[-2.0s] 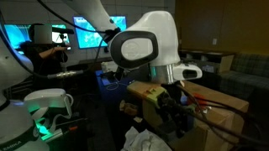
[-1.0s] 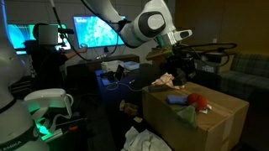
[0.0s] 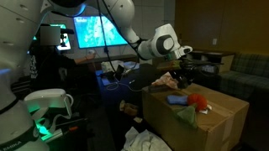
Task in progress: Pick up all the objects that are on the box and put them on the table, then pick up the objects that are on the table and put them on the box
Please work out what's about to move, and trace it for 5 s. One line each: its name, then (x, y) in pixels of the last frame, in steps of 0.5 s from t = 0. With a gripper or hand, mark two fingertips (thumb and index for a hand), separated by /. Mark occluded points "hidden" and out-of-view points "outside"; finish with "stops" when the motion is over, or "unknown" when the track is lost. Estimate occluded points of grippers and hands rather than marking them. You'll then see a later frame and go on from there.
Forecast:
dark gray block: (183, 83) (190, 87) (197, 90) (203, 93) stops
operator's hand holding controller: (92, 54)/(95, 55) (88, 51)/(91, 52) (84, 48)/(87, 49) (81, 46)/(84, 48) (80, 49)/(83, 51) (80, 53)/(83, 54) (80, 55)/(83, 57) (82, 59)/(85, 60) (82, 59)/(85, 60) (82, 58)/(84, 60) (79, 55)/(82, 57)
gripper: (191, 85)/(182, 84) (201, 89)/(192, 88) (213, 90)/(199, 89) (215, 83)/(200, 82) (204, 83)/(190, 81) (184, 91)/(174, 87) (176, 95)/(168, 89) (177, 102)/(170, 94) (178, 107)/(171, 99) (178, 106)/(172, 98) (179, 104)/(175, 99)

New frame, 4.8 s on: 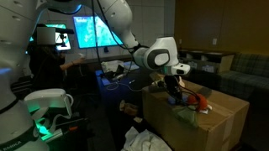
blue sponge: (178, 100) (177, 98) (170, 96) (161, 105) (154, 127) (153, 149) hidden hidden hidden hidden hidden
operator's hand holding controller: (82, 58)/(84, 60) (76, 52)/(79, 53) (67, 49)/(70, 51) (61, 56)/(64, 58) (62, 66)/(64, 67) (64, 72)/(66, 73) (63, 72)/(66, 73) (62, 69)/(65, 71) (64, 70)/(66, 72) (65, 71)/(68, 73) (66, 73)/(69, 75)
gripper: (179, 105)/(174, 99) (178, 101)/(174, 98) (169, 97)/(166, 96) (159, 103)/(156, 101) (148, 132)/(145, 129) outside/(145, 149) outside outside/(145, 149) outside/(131, 138) (130, 141)/(124, 129) (132, 142)/(125, 130)

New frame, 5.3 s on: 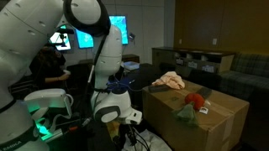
white towel: (144, 142) (144, 142) (144, 142) (144, 142) (143, 143) (140, 143) (134, 131) (137, 112) (149, 90) (156, 80) (164, 81)
operator's hand holding controller: (66, 74)/(69, 75) (66, 76)/(69, 78) (66, 76)/(68, 78) (65, 74)/(68, 75) (63, 67)/(66, 69) (60, 58)/(63, 60) (59, 50)/(61, 52) (62, 44)/(65, 46) (69, 39)/(71, 41) (75, 41)/(77, 43) (78, 44)/(81, 46)
gripper: (133, 144)/(127, 132) (135, 149)/(129, 137) outside/(131, 144) outside/(133, 147) outside/(132, 149) (132, 145)/(131, 143) (132, 127)/(131, 125) (138, 105)/(136, 103) (150, 82)/(148, 81) (158, 69)/(156, 69) (163, 69)/(161, 68)

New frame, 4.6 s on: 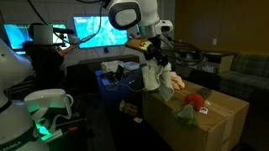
white towel: (158, 78) (166, 81) (174, 85) (181, 88) (181, 91) (182, 93) stops
operator's hand holding controller: (76, 42)/(78, 44) (79, 45)/(81, 47) (82, 48)/(84, 50) (83, 49)/(86, 51) (79, 45)/(82, 47) (76, 41)/(78, 43) (76, 45)/(78, 47) (79, 50)/(81, 52) (82, 53)/(84, 54) (82, 54)/(85, 56) (83, 55)/(86, 57)
gripper: (159, 69)/(157, 68) (164, 70)/(162, 69) (177, 77)/(175, 76) (186, 84)/(184, 83) (195, 86)/(186, 82) (193, 71)/(179, 68) (172, 70)/(161, 67) (157, 79)/(148, 75) (151, 86)/(143, 82) (153, 88)/(145, 84) (156, 86)/(148, 82)

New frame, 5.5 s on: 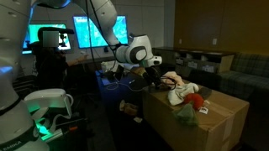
dark gray block: (158, 89) (158, 89) (158, 89) (155, 89) (148, 92) (137, 104) (130, 117) (134, 126) (130, 132) (132, 140) (134, 141)
operator's hand holding controller: (84, 56)/(87, 57) (84, 55)/(86, 57) (82, 55)/(84, 56) (74, 52)/(77, 53) (66, 52)/(69, 54) (63, 59)/(66, 60) (66, 65)/(68, 67) (68, 70)/(71, 72) (70, 73)/(72, 75) (71, 73)/(73, 75) (69, 70)/(72, 72)
gripper: (158, 89)/(150, 85) (159, 92)/(151, 88) (158, 93)/(153, 90) (157, 92)/(152, 90) (150, 94)/(145, 91) (138, 107)/(132, 103) (131, 121)/(125, 117) (132, 129)/(126, 126) (130, 135)/(125, 131) (133, 142)/(128, 137) (139, 143)/(131, 135)

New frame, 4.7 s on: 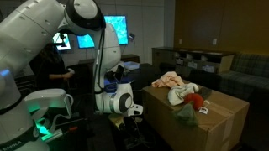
operator's hand holding controller: (70, 73)/(73, 74) (69, 69)/(71, 70) (70, 67)/(73, 69) (74, 68)/(77, 70) (78, 69)/(80, 71) (78, 71)/(81, 73) stops
gripper: (135, 143)/(129, 136) (140, 142)/(132, 134) (141, 134)/(133, 127) (135, 125)/(127, 119) (134, 120)/(128, 114) (137, 121)/(133, 114) (135, 123)/(132, 115) (136, 122)/(132, 114) (135, 121)/(131, 114) (137, 120)/(132, 113) (139, 120)/(134, 113)

